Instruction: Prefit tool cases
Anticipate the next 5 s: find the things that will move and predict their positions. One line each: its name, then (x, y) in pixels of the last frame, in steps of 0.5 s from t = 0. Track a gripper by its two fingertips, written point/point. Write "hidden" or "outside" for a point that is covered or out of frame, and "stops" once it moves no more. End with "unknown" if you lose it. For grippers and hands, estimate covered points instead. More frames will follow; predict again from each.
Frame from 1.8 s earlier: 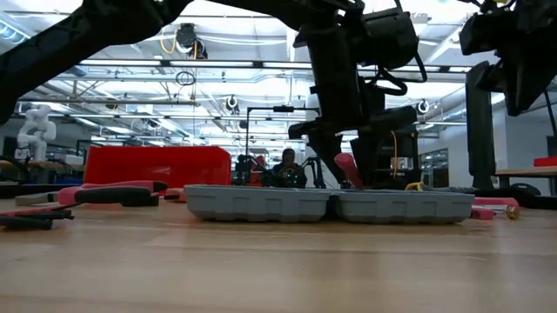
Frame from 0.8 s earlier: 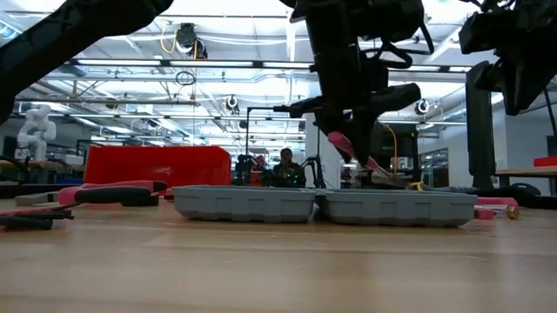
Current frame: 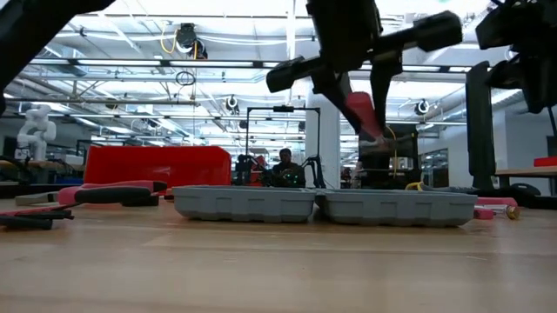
pink-handled pliers: (367, 121) (379, 163) (373, 174) (370, 181) (370, 184) (366, 185) (361, 187) stops
robot's left gripper: (364, 123)/(379, 119) (375, 167)/(392, 163) (365, 177)/(381, 172) (357, 187)/(373, 183) (358, 192)/(377, 188) (355, 194)/(384, 187) (353, 131)/(387, 121) (303, 78)/(323, 88) (279, 91)/(289, 108) (207, 69)/(217, 73) (279, 115)/(290, 118)
robot's right gripper: (549, 105)/(538, 110) outside outside outside outside outside outside (486, 97)/(484, 98) (402, 127)/(402, 127) (352, 142)/(352, 142) (357, 165)/(357, 165)

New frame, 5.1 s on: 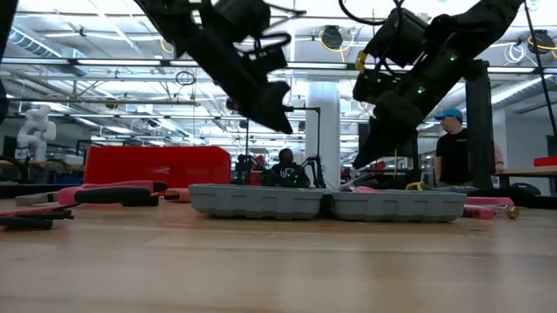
gray plastic tool case: (327, 203) (324, 203) (324, 203) (314, 203) (312, 203) (312, 203) (312, 203) (312, 203) (315, 204) (331, 204) (347, 204)
clear tester screwdriver with brass cap: (487, 210) (487, 210) (487, 210) (487, 210) (487, 210) (487, 210) (489, 210) (491, 209) (477, 202) (445, 184) (413, 167)
robot's left gripper: (283, 128)/(292, 130) (292, 165)/(298, 167) (298, 167)/(306, 168) (298, 179)/(306, 180) (302, 150)/(311, 151) (283, 143)/(289, 148) (272, 152)/(275, 159) (265, 161)/(269, 167) (264, 161)/(270, 166) (258, 176)/(258, 184) (291, 174)/(305, 170)
robot's right gripper: (355, 167)/(355, 167) (344, 178)/(344, 178) (347, 180)/(347, 180) (339, 188)/(339, 188) (341, 126)/(341, 126) (455, 143)/(455, 143) (459, 186)/(458, 188) (451, 218)/(452, 218) (429, 202)/(429, 202) (426, 147)/(426, 148) (405, 116)/(405, 116)

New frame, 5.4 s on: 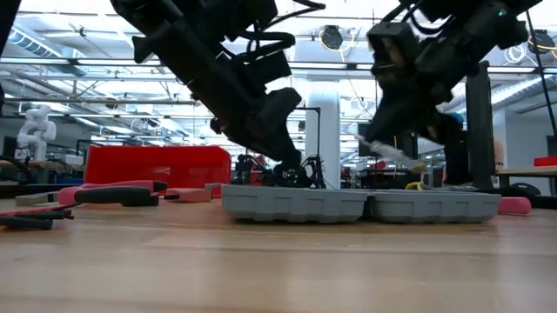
clear tester screwdriver with brass cap: (388, 152) (366, 181) (361, 179) hidden hidden hidden hidden hidden hidden hidden hidden
pink-handled screwdriver: (487, 205) (487, 205) (487, 205) (487, 205) (487, 205) (487, 205) (487, 205) (487, 205) (487, 205) (477, 199) (441, 160)
robot's left gripper: (284, 157)/(299, 159) (247, 140)/(259, 152) (242, 141)/(255, 152) (242, 139)/(255, 151) (246, 135)/(256, 146) (280, 128)/(281, 131) (290, 117)/(290, 119) (290, 124)/(291, 127) (293, 108)/(292, 109) (285, 107)/(285, 108) (271, 85)/(272, 84)
robot's right gripper: (367, 139)/(367, 139) (350, 169)/(350, 169) (340, 170)/(341, 170) (353, 178)/(359, 183) (346, 151)/(350, 156) (460, 106)/(461, 106) (490, 124)/(494, 123) (458, 161)/(468, 162) (449, 202)/(459, 198) (451, 212)/(455, 211) (414, 157)/(421, 159)

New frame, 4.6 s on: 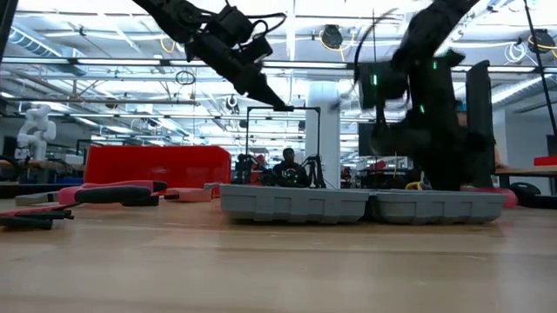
pink-handled screwdriver: (474, 198) (433, 150) (438, 178) (440, 193) hidden hidden hidden hidden hidden hidden hidden
robot's left gripper: (283, 105)/(283, 105) (269, 85)/(270, 84) (268, 87)/(268, 86) (267, 88)/(268, 87) (264, 93)/(264, 93) (262, 96)/(263, 95) (259, 100)/(259, 99) (256, 101)/(256, 101) (254, 127)/(253, 126) (266, 150)/(266, 150) (271, 174)/(271, 174)
robot's right gripper: (446, 202)/(450, 201) (409, 158)/(416, 160) (417, 187)/(423, 188) (406, 185)/(425, 188) (444, 144)/(448, 143) (440, 165)/(454, 161) (324, 174)/(336, 177) (316, 192)/(328, 194) (313, 171)/(319, 171) (326, 185)/(326, 185) (320, 203)/(320, 203)

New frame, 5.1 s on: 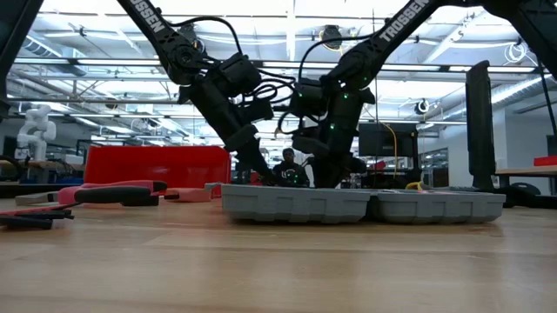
robot's left gripper: (270, 175)/(270, 175) (256, 175)/(256, 175) (274, 179)/(274, 179) (278, 201)/(278, 201) (292, 194)/(292, 194) (295, 191)/(295, 191) (299, 201)/(299, 201) (309, 171)/(309, 171) (275, 186)/(275, 186) (282, 202)/(282, 202) (291, 190)/(291, 190)
robot's right gripper: (320, 204)/(320, 204) (330, 185)/(330, 185) (385, 121)/(385, 121) (383, 177)/(383, 177) (330, 189)/(330, 189) (316, 201)/(316, 201) (312, 196)/(312, 196) (297, 173)/(297, 173) (320, 195)/(320, 195) (312, 202)/(312, 202) (310, 201)/(310, 201)

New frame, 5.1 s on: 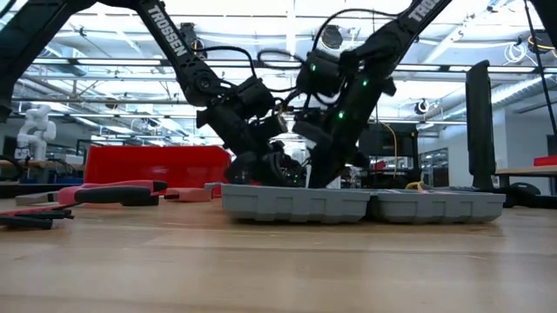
robot's left gripper: (290, 191)/(290, 191) (283, 146)/(283, 146) (264, 72)/(264, 72) (257, 70)/(257, 70) (257, 71)/(257, 71) (255, 74)/(255, 74) (252, 83)/(252, 83) (241, 142)/(241, 142) (250, 157)/(250, 157) stops
robot's right gripper: (312, 194)/(312, 194) (304, 178)/(308, 179) (285, 182)/(299, 185) (292, 190)/(306, 192) (300, 214)/(312, 215) (303, 198)/(310, 199) (312, 179)/(312, 179) (315, 186)/(317, 186) (299, 194)/(312, 198) (309, 213)/(312, 213) (310, 165)/(310, 165)

